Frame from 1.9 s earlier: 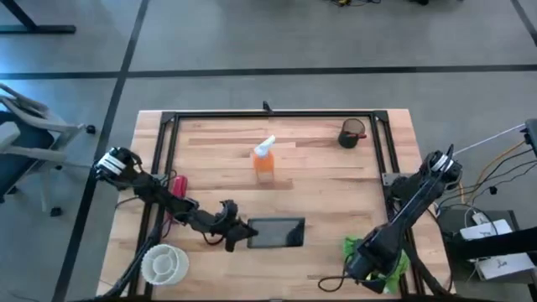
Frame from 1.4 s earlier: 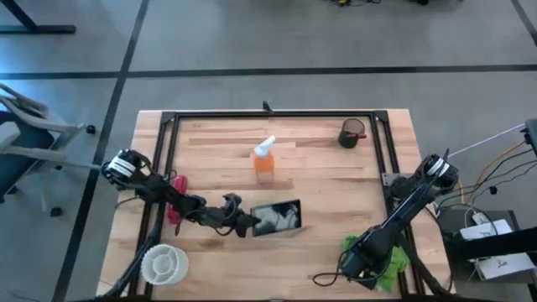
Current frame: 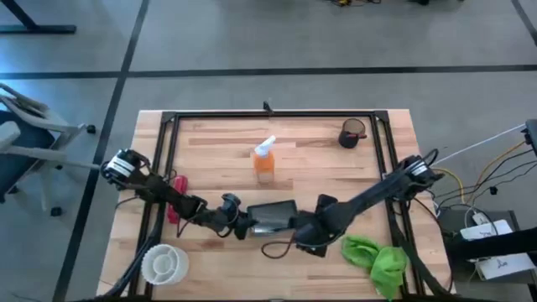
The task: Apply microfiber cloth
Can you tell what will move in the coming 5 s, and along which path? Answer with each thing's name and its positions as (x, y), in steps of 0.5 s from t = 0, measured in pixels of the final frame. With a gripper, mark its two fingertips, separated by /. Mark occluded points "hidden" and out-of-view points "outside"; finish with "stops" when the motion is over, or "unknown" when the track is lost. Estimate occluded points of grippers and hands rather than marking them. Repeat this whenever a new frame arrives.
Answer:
black tablet: (273, 218) (273, 221) (269, 228) (267, 253) (267, 249) (267, 247) (268, 243) (272, 242) stops
green microfiber cloth: (376, 263) (376, 263) (376, 263) (376, 263) (358, 247) (337, 233) (324, 223) (321, 221) (324, 204) (327, 182) (325, 207)
left gripper: (258, 221)/(258, 223) (255, 225)/(255, 227) (252, 233)/(252, 236) (248, 253)/(247, 256) (248, 252)/(247, 255) (248, 251)/(248, 254) (247, 237)/(250, 248) (248, 231)/(249, 249) stops
right gripper: (289, 221)/(292, 231) (323, 236)/(330, 247) (359, 258)/(373, 268) (357, 254)/(362, 258) (338, 236)/(341, 239) (322, 216)/(324, 219) (311, 210)/(317, 221) (318, 226)/(325, 235) (321, 209)/(326, 214) (322, 181)/(324, 185) (318, 206)/(320, 209)

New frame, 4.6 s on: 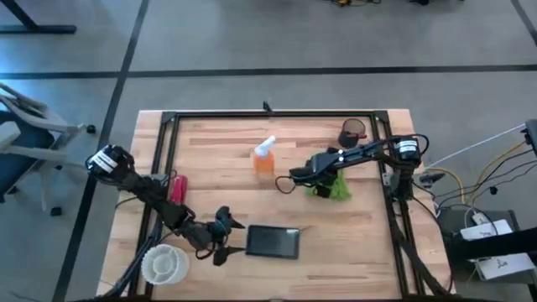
black tablet: (273, 242) (273, 242) (273, 242) (272, 242) (271, 243) (274, 243) (279, 243) (282, 241) stops
green microfiber cloth: (328, 178) (324, 215) (305, 216) (299, 215) (293, 213) (287, 216) (280, 220) (280, 221) (283, 221) (290, 223) (301, 227)
left gripper: (246, 227)/(246, 249) (247, 227)/(246, 249) (242, 224)/(242, 246) (242, 224)/(243, 245) (242, 224)/(244, 245) (246, 225)/(247, 245) (249, 225)/(250, 245) (253, 226)/(254, 246) (257, 226)/(260, 247) (260, 224)/(262, 246) (260, 220)/(262, 243)
right gripper: (322, 175)/(324, 179) (317, 213)/(319, 216) (300, 211)/(301, 214) (294, 216)/(295, 219) (289, 221)/(290, 225) (280, 225)/(281, 229) (271, 229)/(271, 233) (270, 229)/(271, 233) (273, 230)/(275, 234) (284, 232)/(286, 235) (301, 234)/(304, 237)

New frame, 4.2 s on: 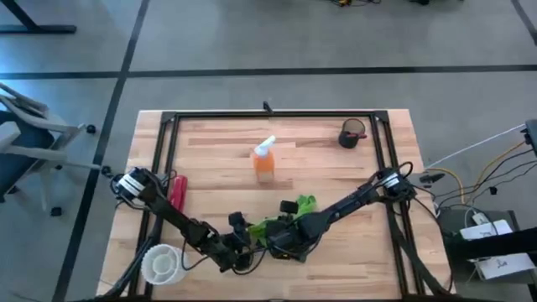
green microfiber cloth: (284, 221) (294, 224) (305, 228) (315, 229) (315, 229) (317, 228) (348, 246) (370, 262) stops
left gripper: (259, 226)/(262, 247) (260, 223)/(262, 245) (260, 219)/(262, 242) (261, 219)/(262, 241) (262, 218)/(263, 240) (259, 216)/(260, 239) (238, 204)/(241, 227) (224, 194)/(225, 216) (225, 182)/(225, 203) (225, 167)/(226, 180) (217, 160)/(218, 165)
right gripper: (274, 231)/(276, 234) (291, 233)/(293, 236) (308, 235)/(310, 238) (330, 240)/(332, 244) (328, 236)/(331, 240) (321, 232)/(323, 235) (342, 245)/(345, 248) (363, 256)/(366, 259) (359, 245)/(366, 252) (344, 216)/(351, 222) (341, 197)/(343, 201)

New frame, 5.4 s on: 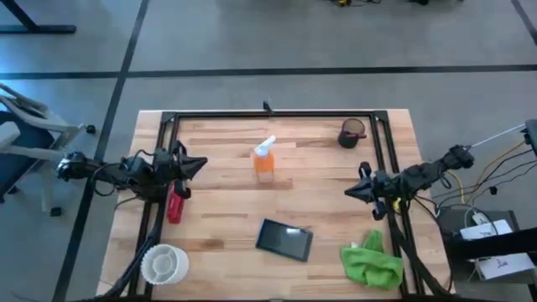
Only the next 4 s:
left gripper: (208, 159)/(208, 160) (208, 163)/(208, 164) (210, 166)/(210, 168) (211, 162)/(211, 164) (211, 162)/(211, 164) (213, 163)/(213, 165) (214, 165)/(214, 167) stops
right gripper: (344, 191)/(345, 194) (342, 193)/(342, 195) (340, 185)/(340, 187) (338, 187)/(338, 189) (337, 182)/(337, 184) (337, 170)/(337, 172) stops

